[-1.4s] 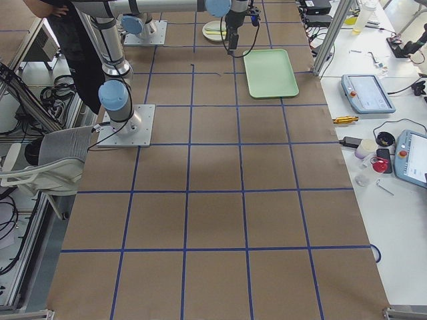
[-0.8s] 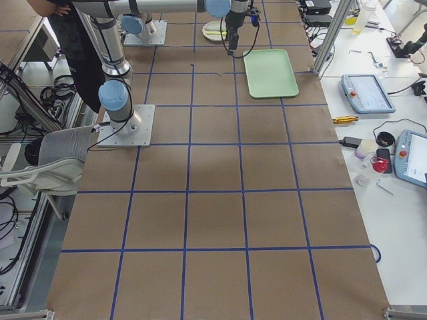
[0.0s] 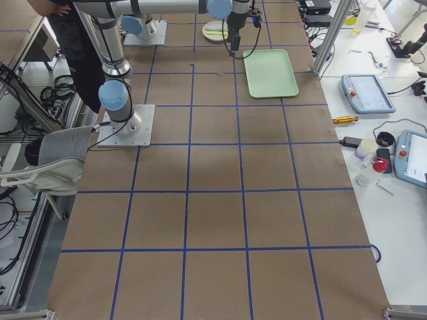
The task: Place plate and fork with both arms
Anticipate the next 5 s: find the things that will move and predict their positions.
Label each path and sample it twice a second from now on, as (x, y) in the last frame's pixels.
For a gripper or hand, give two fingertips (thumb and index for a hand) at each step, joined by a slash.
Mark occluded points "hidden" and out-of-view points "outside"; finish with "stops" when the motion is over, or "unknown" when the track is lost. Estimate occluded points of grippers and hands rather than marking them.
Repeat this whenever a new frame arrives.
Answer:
white round plate: (217, 31) (217, 31) (217, 31) (217, 31) (217, 31) (217, 31) (217, 31) (217, 31) (219, 30) (222, 29) (237, 32)
yellow fork: (216, 33) (216, 33) (216, 33) (216, 33) (216, 33) (216, 33) (216, 33) (216, 33) (218, 32) (221, 31) (236, 34)
pale green spoon: (216, 29) (216, 29) (216, 29) (216, 29) (216, 29) (216, 29) (216, 29) (216, 29) (217, 29) (220, 27) (235, 30)

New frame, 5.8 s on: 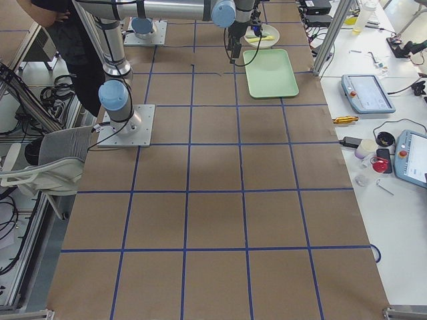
white round plate: (262, 35) (265, 52) (268, 67) stops
yellow fork: (261, 39) (264, 55) (266, 70) stops
pale green spoon: (259, 35) (262, 51) (265, 66) (266, 67) (266, 67) (266, 67) (266, 67) hidden hidden hidden hidden
left gripper: (233, 62)/(234, 59) (233, 63)/(235, 59) (234, 63)/(236, 60) (243, 65)/(244, 61) (252, 68)/(253, 64) (261, 71)/(262, 67) (267, 73)/(268, 70) stops
right gripper: (256, 29)/(256, 26) (258, 44)/(258, 41) (261, 57)/(261, 55) (267, 52)/(267, 48) (259, 38)/(260, 35) (252, 24)/(252, 21) (247, 15)/(247, 12) stops
person's hand: (66, 11)/(70, 14) (59, 27)/(63, 30) (53, 42)/(57, 46) (51, 48)/(56, 51) (52, 47)/(57, 51) (52, 47)/(57, 50) (52, 47)/(57, 50) (51, 47)/(56, 51) (50, 48)/(55, 51) outside outside

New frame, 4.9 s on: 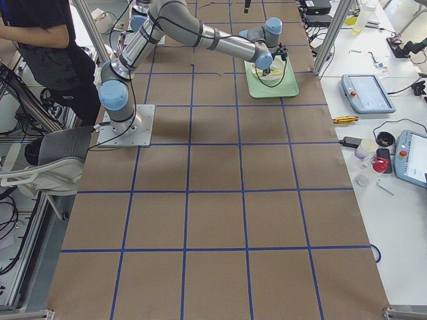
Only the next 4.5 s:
yellow fork: (268, 73) (271, 68) (272, 71) (272, 87) (272, 91) stops
left gripper: (266, 75)/(267, 73) (269, 70)/(270, 68) (271, 72)/(271, 70) (270, 86)/(270, 83) (264, 83)/(265, 80) (257, 74)/(258, 71) (250, 66)/(251, 62) (233, 55)/(235, 51) (229, 51)/(230, 48) (230, 51)/(231, 48)
person's hand: outside outside (1, 13)/(0, 22) (0, 19)/(0, 29) (2, 25)/(1, 36) (4, 31)/(3, 42) (6, 39)/(5, 50) (18, 94)/(16, 102) (27, 116)/(26, 124) (35, 124)/(34, 132)

